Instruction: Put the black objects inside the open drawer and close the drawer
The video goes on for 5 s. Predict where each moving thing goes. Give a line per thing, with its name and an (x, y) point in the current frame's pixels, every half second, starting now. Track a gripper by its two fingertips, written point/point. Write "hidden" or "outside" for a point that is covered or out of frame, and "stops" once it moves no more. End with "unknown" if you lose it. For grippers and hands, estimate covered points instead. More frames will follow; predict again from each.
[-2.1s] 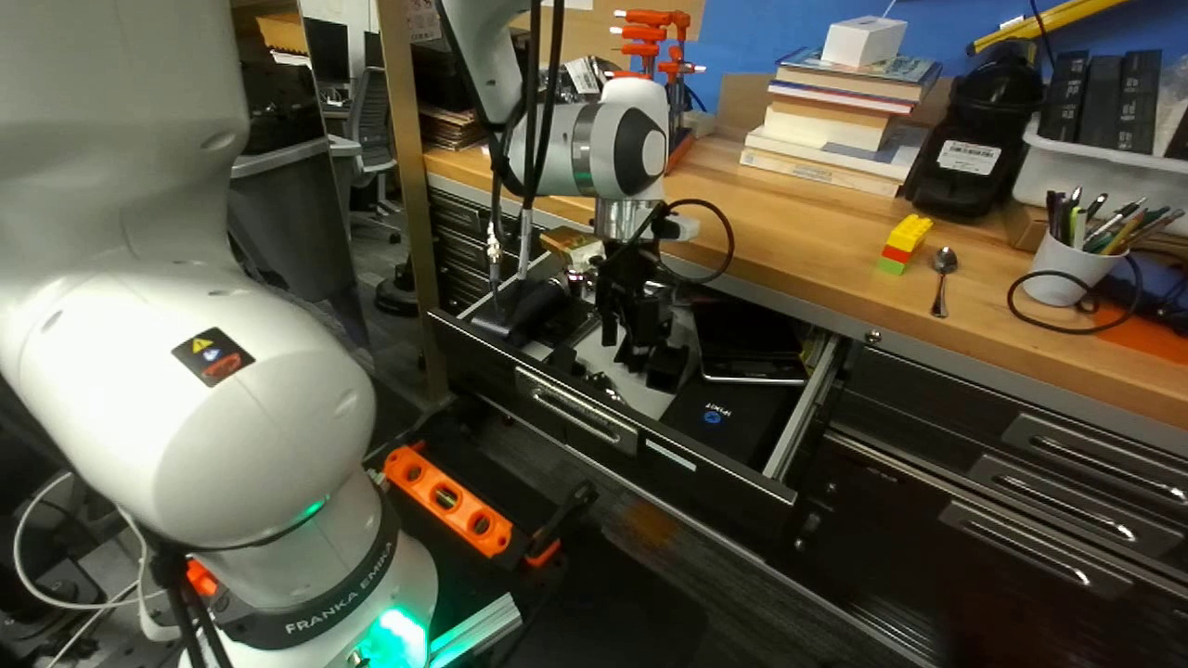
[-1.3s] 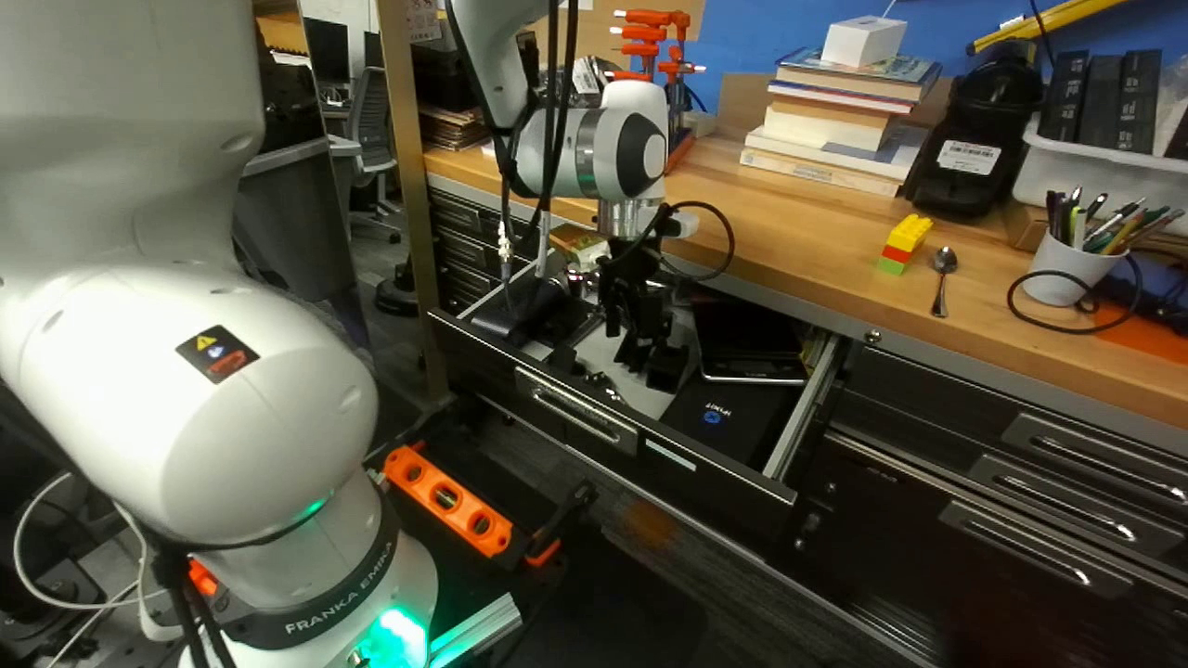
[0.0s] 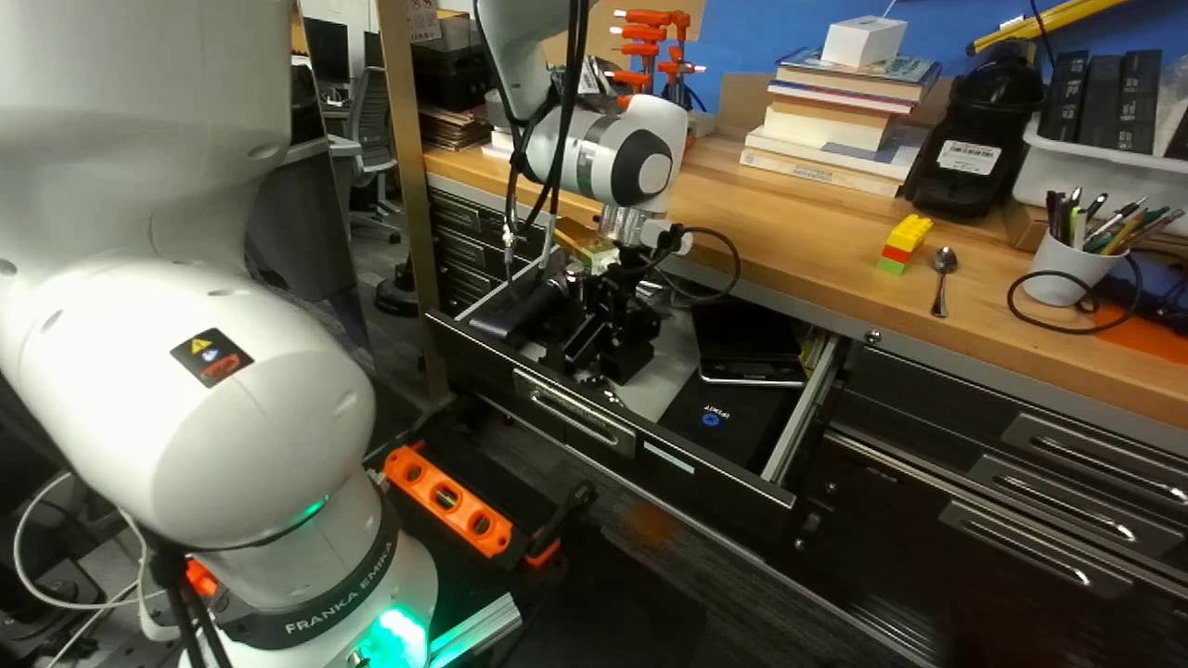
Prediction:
black metal drawer: (626, 388) (610, 412) (607, 417) (607, 417) (607, 417) (607, 417) (607, 417) (607, 417) (607, 417) (607, 417) (615, 407)
small black block: (627, 358) (594, 381) (588, 386) (588, 386) (588, 385) (588, 384) (588, 384) (588, 384) (588, 384) (589, 384) (597, 374)
gripper: (607, 357)/(594, 344) (562, 373)/(547, 358) (552, 370)/(536, 355) (533, 369)/(514, 354) (542, 363)/(523, 348) (565, 358)/(528, 330) (596, 349)/(555, 322) (614, 349)/(576, 332) (556, 397)/(541, 384) (489, 435)/(496, 420) (474, 439)/(499, 415)

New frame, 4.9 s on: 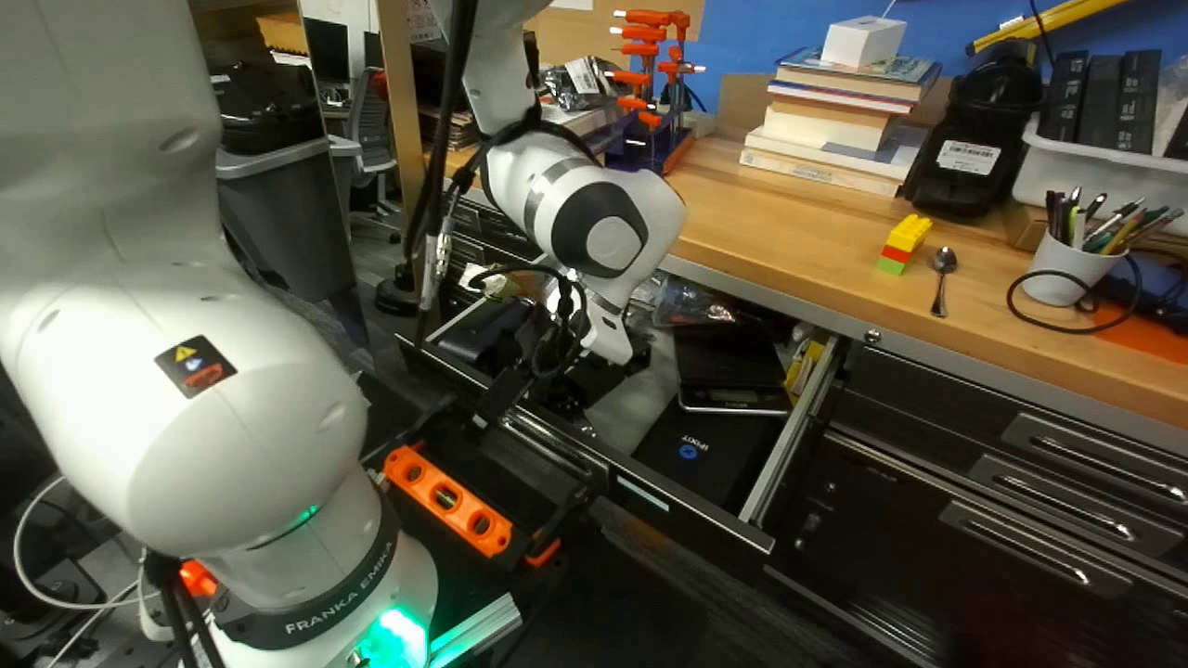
black metal drawer: (611, 412) (644, 374) (663, 348) (679, 329) (685, 321) stops
small black block: (592, 379) (627, 342) hidden hidden hidden hidden hidden hidden hidden hidden hidden
gripper: (471, 440)/(494, 417) (515, 399)/(544, 372) (555, 354)/(590, 326) (566, 333)/(602, 306) (560, 310)/(596, 285) (557, 313)/(589, 284) (541, 324)/(561, 289) (548, 333)/(547, 297) (549, 333)/(526, 299) (554, 353)/(525, 320) (574, 341)/(557, 306)

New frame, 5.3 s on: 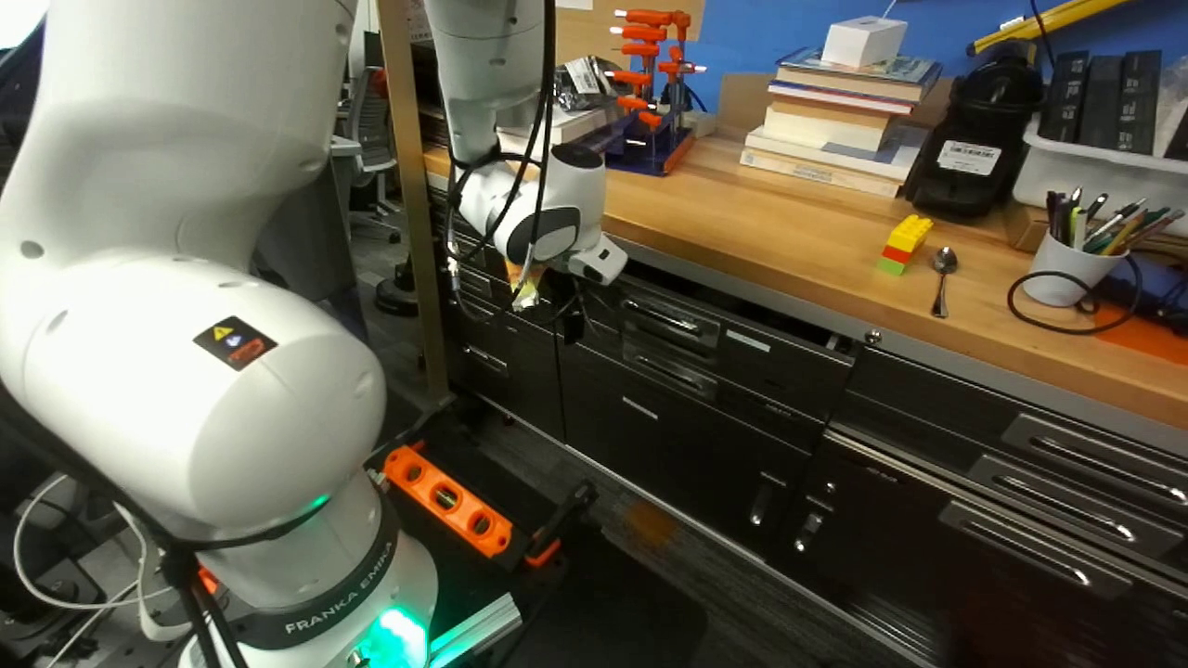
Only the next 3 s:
gripper: (569, 341)/(557, 306) (566, 336)/(550, 304) (582, 303)/(546, 276) (616, 245)/(564, 218) (646, 182)/(576, 151) stops

